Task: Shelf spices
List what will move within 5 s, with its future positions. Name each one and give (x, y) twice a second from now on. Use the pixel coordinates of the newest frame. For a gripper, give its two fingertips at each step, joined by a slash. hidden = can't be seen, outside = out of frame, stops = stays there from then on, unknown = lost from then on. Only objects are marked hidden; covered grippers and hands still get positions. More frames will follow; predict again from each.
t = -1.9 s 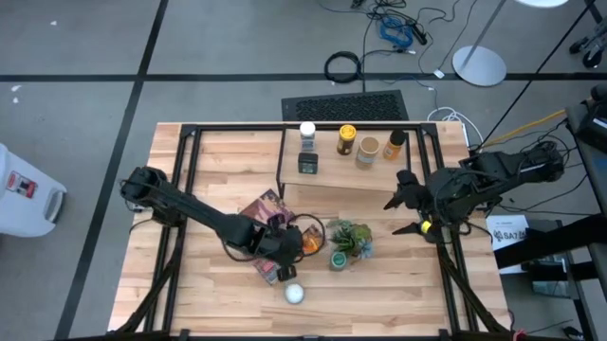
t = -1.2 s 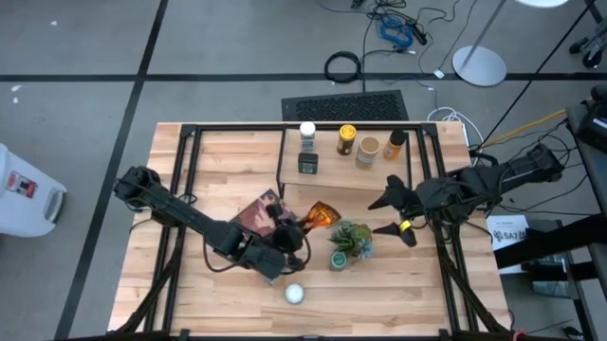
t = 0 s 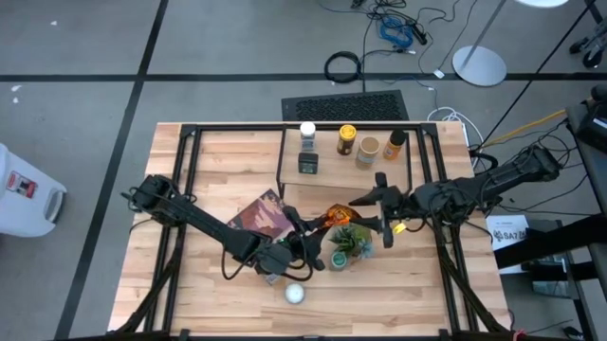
orange seasoning packet: (339, 216) (338, 215) (340, 215) (343, 199) (343, 188) stops
robot's left gripper: (330, 218)/(332, 223) (330, 218)/(332, 223) (331, 223)/(334, 231) (324, 220)/(331, 235) (324, 217)/(332, 232) (327, 220)/(333, 236) (325, 213)/(333, 227) (329, 210)/(338, 222) (335, 198)/(345, 207) (336, 195)/(346, 201) (338, 191)/(350, 199)
robot's right gripper: (350, 219)/(349, 205) (349, 212)/(349, 211) (349, 210)/(349, 210) (364, 195)/(364, 195) (374, 209)/(374, 208) (373, 222)/(372, 210) (378, 221)/(375, 208) (375, 225)/(370, 213) (380, 231)/(375, 219) stops

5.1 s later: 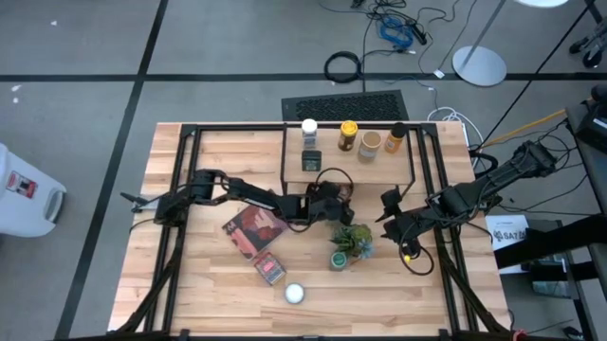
orange seasoning packet: (343, 188) (343, 187) (345, 186) (348, 183) (349, 183) (347, 184) (348, 183) (354, 178) stops
white-capped clear jar: (309, 134) (309, 132) (309, 132) (309, 126) (309, 125) (309, 125) (309, 124) (310, 120) stops
yellow-capped spice jar: (347, 135) (347, 133) (347, 133) (347, 129) (347, 128) (347, 128) (347, 127) (348, 123) stops
tan spice jar: (369, 147) (369, 144) (369, 144) (368, 141) (368, 140) (368, 140) (368, 139) (369, 134) stops
black-capped orange spice jar: (396, 138) (396, 135) (396, 134) (395, 132) (395, 132) (395, 132) (395, 131) (395, 127) stops
dark square tin: (311, 160) (311, 159) (311, 158) (310, 153) (310, 152) (310, 152) (310, 151) (311, 147) stops
robot's left gripper: (337, 190)/(350, 198) (337, 191)/(351, 198) (339, 188)/(354, 196) (338, 182)/(353, 191) (339, 186)/(356, 198) (339, 193)/(355, 209) (333, 184)/(349, 199) (337, 176)/(353, 190) (341, 169)/(356, 186) (339, 171)/(354, 186) (341, 177)/(351, 189)

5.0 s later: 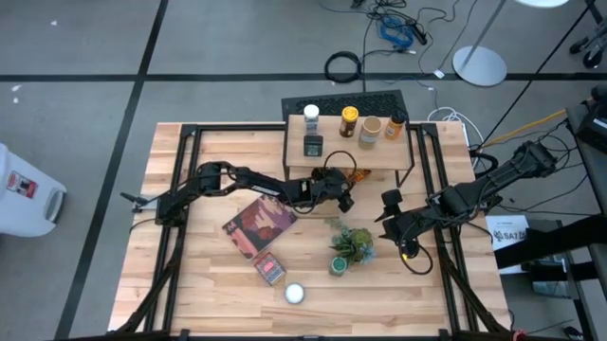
orange seasoning packet: (356, 176) (351, 178) (350, 177) (351, 177) (351, 177) (351, 176) (351, 176) (346, 179) (341, 185) (341, 191) (341, 193)
robot's left gripper: (341, 177)/(351, 189) (340, 187)/(349, 198) (342, 184)/(352, 195) (342, 184)/(352, 196) (346, 192)/(354, 204) (340, 187)/(348, 201) (334, 202)/(339, 217) (332, 205)/(336, 220) (332, 205)/(336, 220) (332, 198)/(337, 214) (327, 200)/(333, 215)
robot's right gripper: (379, 235)/(375, 222) (380, 232)/(377, 219) (377, 229)/(378, 217) (369, 202)/(375, 194) (358, 197)/(365, 190) (353, 184)/(360, 178) (341, 178)/(350, 173) (342, 180)/(346, 178) (338, 202)/(341, 200) (342, 200)/(347, 195) (344, 210)/(352, 200)

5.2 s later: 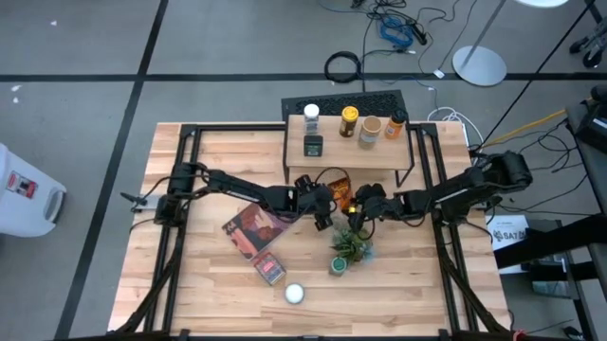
orange seasoning packet: (340, 192) (339, 194) (340, 201) (346, 207) (350, 208) (351, 208) (351, 207) (351, 207) (351, 207) (353, 204) (371, 205)
robot's left gripper: (323, 192)/(330, 206) (322, 194)/(329, 207) (324, 197)/(330, 210) (324, 199)/(331, 213) (328, 205)/(334, 219) (333, 206)/(338, 220) (336, 204)/(341, 218) (332, 198)/(338, 212) (327, 200)/(333, 214) (332, 199)/(337, 213) (327, 200)/(333, 214)
robot's right gripper: (342, 211)/(351, 201) (338, 215)/(346, 206) (341, 219)/(343, 216) (349, 223)/(349, 223) (351, 219)/(351, 218) (356, 221)/(360, 212) (355, 219)/(360, 210) (356, 222)/(362, 214) (351, 226)/(356, 215) (353, 225)/(360, 212) (371, 224)/(378, 210)

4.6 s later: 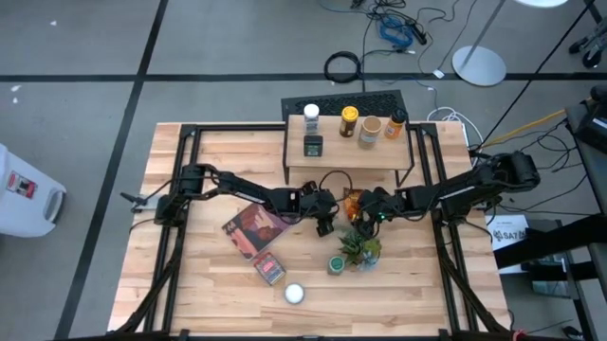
orange seasoning packet: (354, 204) (376, 205) (386, 211) (387, 211) hidden hidden hidden (383, 205) (389, 185) (395, 165) (400, 151)
robot's right gripper: (355, 225)/(362, 211) (376, 224)/(383, 210) (393, 233)/(399, 218) (385, 225)/(397, 214) (380, 232)/(392, 220) (386, 226)/(395, 216) (393, 224)/(395, 222) (388, 219)/(388, 218) (377, 202)/(378, 200) (384, 168)/(385, 166) (393, 160)/(395, 159)

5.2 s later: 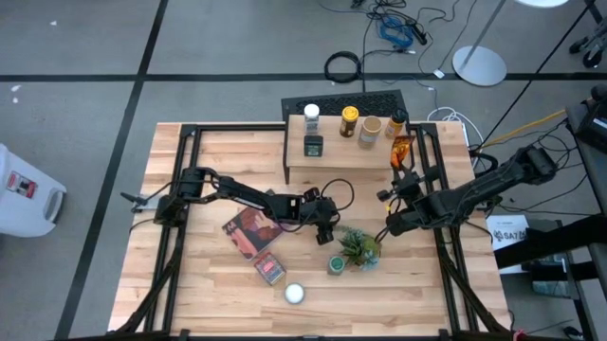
robot's right gripper: (393, 161)/(395, 160) (394, 162)/(396, 161) (393, 162)/(397, 160) (390, 164)/(399, 159) (383, 169)/(393, 163) (379, 166)/(388, 158) (390, 171)/(395, 163) (403, 179)/(406, 170) (399, 174)/(401, 165) (396, 175)/(399, 167) (396, 165)/(399, 156)

